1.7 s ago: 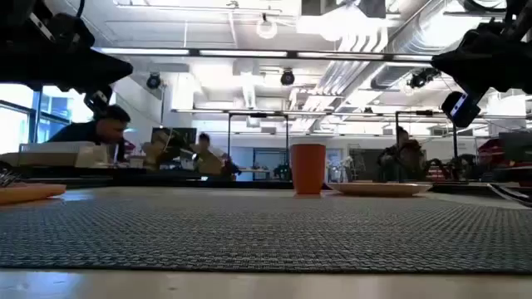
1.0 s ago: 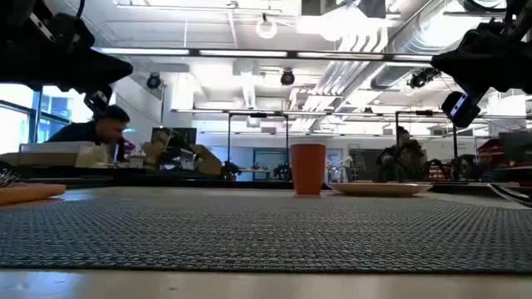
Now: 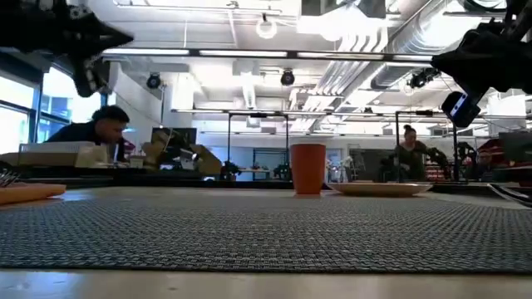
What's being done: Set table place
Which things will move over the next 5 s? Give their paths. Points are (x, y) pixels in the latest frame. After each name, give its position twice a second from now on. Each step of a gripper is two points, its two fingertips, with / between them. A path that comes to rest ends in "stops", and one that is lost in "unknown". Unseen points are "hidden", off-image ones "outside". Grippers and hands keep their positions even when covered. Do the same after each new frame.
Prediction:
metal spoon: (5, 179) hidden hidden hidden hidden (288, 32) (288, 37) (282, 36) (417, 98) hidden hidden
left gripper: (133, 37)/(132, 40) (87, 70)/(89, 72) (42, 102)/(46, 104) (31, 119)/(38, 120) (163, 74)/(169, 72) (295, 30)/(299, 24) (294, 32)/(298, 27) (292, 32)/(296, 27) (263, 51)/(277, 27) (224, 68)/(237, 47) (164, 79)/(176, 65)
right gripper: (431, 61)/(432, 65) (431, 61)/(432, 65) (431, 61)/(432, 65) (427, 56)/(428, 60) (406, 32)/(409, 35) (386, 8)/(389, 11) (300, 4)/(313, 28) (296, 26)/(298, 29) (411, 93)/(417, 93) (530, 164)/(530, 168) (530, 179)/(530, 183)

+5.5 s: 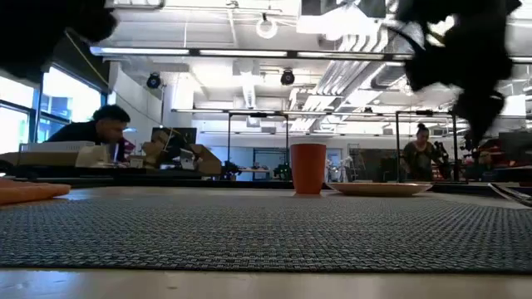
orange cloth napkin: (23, 194) (23, 194) (23, 194) (30, 184) (138, 66) (147, 68) (126, 107) (104, 145) (107, 162) stops
left gripper: outside outside (0, 181)/(0, 179) (7, 159)/(15, 159) outside outside outside outside outside outside outside
right gripper: (467, 143)/(476, 146) (420, 111)/(430, 125) (373, 79)/(383, 103) (364, 73)/(373, 98) (349, 54)/(357, 83) (316, 61)/(323, 89) (280, 74)/(286, 99) (244, 87)/(249, 110) (198, 158)/(210, 168) (206, 156)/(214, 161) (205, 159)/(214, 167)

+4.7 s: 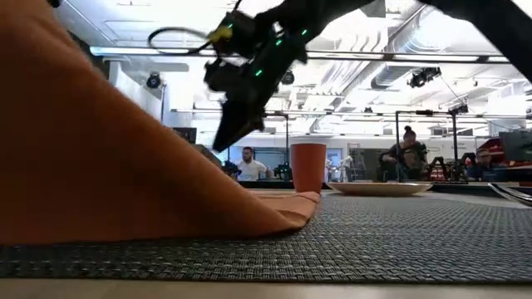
orange cloth napkin: (108, 162) (108, 158) (108, 158) (210, 137) (289, 126) (279, 154) (270, 181) (263, 205) (270, 214) stops
left gripper: outside outside outside outside (130, 35)/(136, 34) (88, 62)/(94, 61) (46, 89)/(53, 89) (13, 111)/(20, 111) (20, 112)/(27, 112) (12, 117)/(16, 117) (3, 123)/(5, 123)
right gripper: (214, 149)/(219, 152) (199, 166)/(211, 177) (212, 181)/(218, 184) (307, 109)/(313, 111) (390, 60)/(397, 60) (431, 104)/(439, 105) (471, 149)/(480, 149) (508, 186)/(517, 186) (530, 195)/(530, 195) stops

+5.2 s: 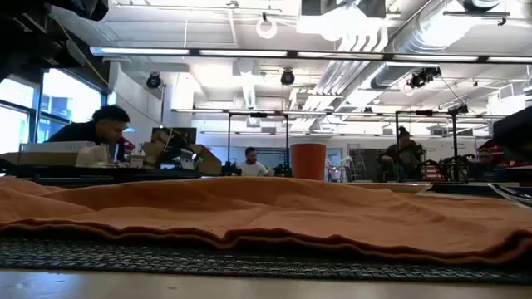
orange cloth napkin: (270, 214) (266, 201) (274, 208) (274, 208) (274, 204) (270, 205) (268, 207) (277, 208) (294, 206) (313, 203) (332, 201)
left gripper: (0, 125)/(0, 125) (0, 100)/(34, 110) (93, 142)/(101, 142) (35, 175)/(47, 175) (33, 136)/(43, 135) (38, 118)/(48, 118) (46, 105)/(55, 104) (70, 70)/(78, 69) (98, 72)/(105, 70) (128, 83)/(133, 81) (157, 94)/(161, 91)
right gripper: (530, 199)/(530, 199) (468, 166)/(477, 167) (446, 158)/(455, 159) (437, 153)/(446, 154) (442, 128)/(453, 128) (464, 149)/(475, 149) (484, 172)/(495, 172) (482, 146)/(492, 146) (462, 134)/(471, 135) (436, 127)/(445, 128) (411, 120)/(420, 121)

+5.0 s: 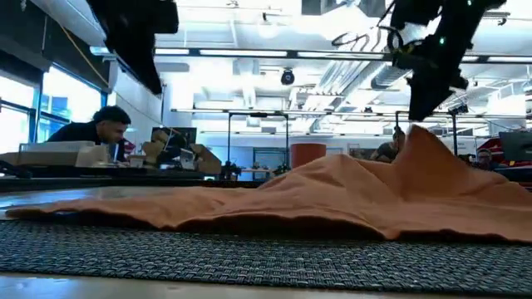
orange cloth napkin: (332, 201) (332, 204) (329, 204) (310, 201) (287, 197) (278, 163) (268, 123) (271, 162) (274, 195) (274, 203) (274, 203)
left gripper: (157, 94)/(161, 91) (74, 94)/(87, 97) (35, 197)/(74, 196) (51, 139)/(59, 138) (21, 99)/(30, 98) (20, 100)/(28, 99) outside outside (111, 149)/(118, 148) (76, 138)/(84, 137) (13, 138)/(22, 137)
right gripper: (411, 120)/(420, 121) (431, 70)/(441, 88) (455, 56)/(465, 78) outside outside outside outside outside (437, 163)/(445, 163) (436, 152)/(452, 160) (456, 118)/(482, 147)

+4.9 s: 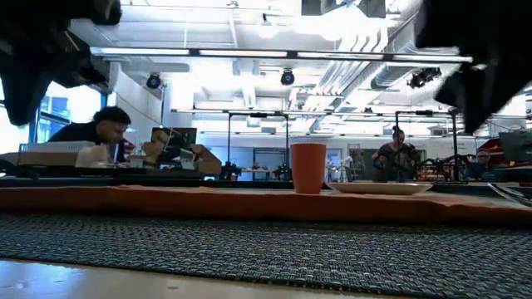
orange cloth napkin: (274, 203) (274, 203) (262, 198) (258, 119) (223, 90) (161, 201) (138, 200) (137, 203) (142, 207) (140, 197) (125, 166)
left gripper: (16, 125)/(27, 124) (0, 191)/(5, 189) (3, 173)/(13, 171) (15, 131)/(27, 130) outside (2, 99)/(5, 98) (9, 66)/(18, 64) (7, 95)/(19, 92) (2, 140)/(18, 136) (0, 166)/(17, 162) outside
right gripper: (436, 98)/(470, 134) (530, 199)/(530, 199) (530, 187)/(530, 187) (530, 149)/(530, 149) outside (266, 118)/(271, 123) (248, 62)/(256, 79) outside outside outside outside

